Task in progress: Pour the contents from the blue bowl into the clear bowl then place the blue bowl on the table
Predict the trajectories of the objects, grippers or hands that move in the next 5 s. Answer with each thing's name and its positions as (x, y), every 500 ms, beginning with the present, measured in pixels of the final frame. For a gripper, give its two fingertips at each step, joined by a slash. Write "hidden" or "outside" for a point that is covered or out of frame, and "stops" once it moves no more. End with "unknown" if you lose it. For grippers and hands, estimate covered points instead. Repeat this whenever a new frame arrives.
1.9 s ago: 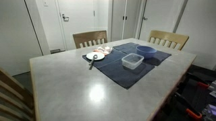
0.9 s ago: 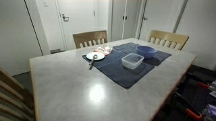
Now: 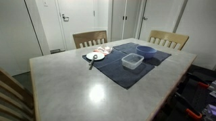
gripper: outside outside (180, 11)/(172, 10) (181, 18)/(172, 16) (182, 21)/(173, 19) (177, 28)/(167, 27) (172, 37)/(162, 36) (169, 42)/(158, 41) (167, 43)/(157, 42) (164, 46)/(155, 45) (160, 47)/(152, 47)

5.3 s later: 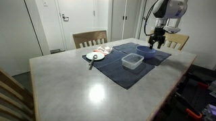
blue bowl: (146, 52) (146, 52) (146, 52) (146, 52) (146, 51) (145, 51) (146, 49) (146, 46) (147, 44) (145, 43) (144, 42)
gripper: (158, 49)/(151, 49) (156, 51)/(150, 52) (154, 52)/(148, 53) (152, 54)/(149, 54) (150, 52)/(150, 52) (151, 52)/(150, 52) (151, 51)/(151, 51) (152, 47)/(152, 47) (154, 44)/(153, 44) (153, 43)/(152, 43) (152, 41)/(151, 41)

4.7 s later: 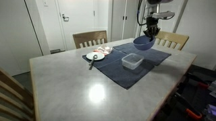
blue bowl: (144, 43) (144, 42) (141, 42) (138, 43) (138, 43) (138, 45) (137, 47) (137, 47) (138, 47) (140, 46) (141, 46)
small brown food pieces: (143, 45) (143, 44) (140, 45) (136, 46) (135, 48) (135, 50) (134, 52) (134, 53) (136, 53) (138, 53) (139, 53)
gripper: (152, 42)/(151, 42) (152, 41)/(151, 41) (150, 41)/(150, 42) (147, 41)/(146, 42) (148, 41)/(147, 41) (148, 40)/(147, 40) (145, 43)/(145, 43) (146, 43)/(145, 43) (147, 41)/(146, 42) (149, 39)/(148, 40) (150, 39)/(149, 40)

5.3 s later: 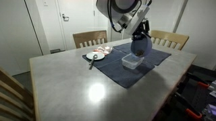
blue bowl: (141, 46) (140, 43) (139, 40) (138, 37) (138, 40) (139, 42) (139, 43) (139, 44) (140, 44) (140, 42) (140, 41)
small brown food pieces: (139, 53) (138, 50) (137, 47) (136, 45) (135, 51) (134, 56) (133, 61) (130, 64) stops
gripper: (150, 38)/(149, 39) (148, 36)/(148, 37) (146, 31)/(145, 32) (144, 28)/(144, 29) (144, 27)/(144, 29) (145, 30)/(144, 31) (143, 33)/(143, 34) (143, 33)/(143, 34) (143, 32)/(143, 33) (143, 30)/(143, 32) (142, 30)/(142, 31)

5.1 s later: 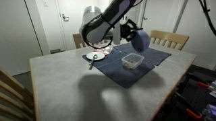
blue bowl: (140, 41) (139, 40) (138, 38) (138, 36) (136, 40) (136, 44) (139, 44) (142, 45) (141, 46) (140, 46) (139, 47)
gripper: (142, 29)/(142, 31) (141, 29)/(141, 30) (141, 27)/(140, 28) (141, 25)/(141, 26) (143, 33)/(142, 34) (146, 40)/(145, 40) (149, 39)/(148, 40) (152, 42)/(151, 43) (151, 46)/(150, 47) (149, 48)/(148, 48) (148, 49)/(147, 49)

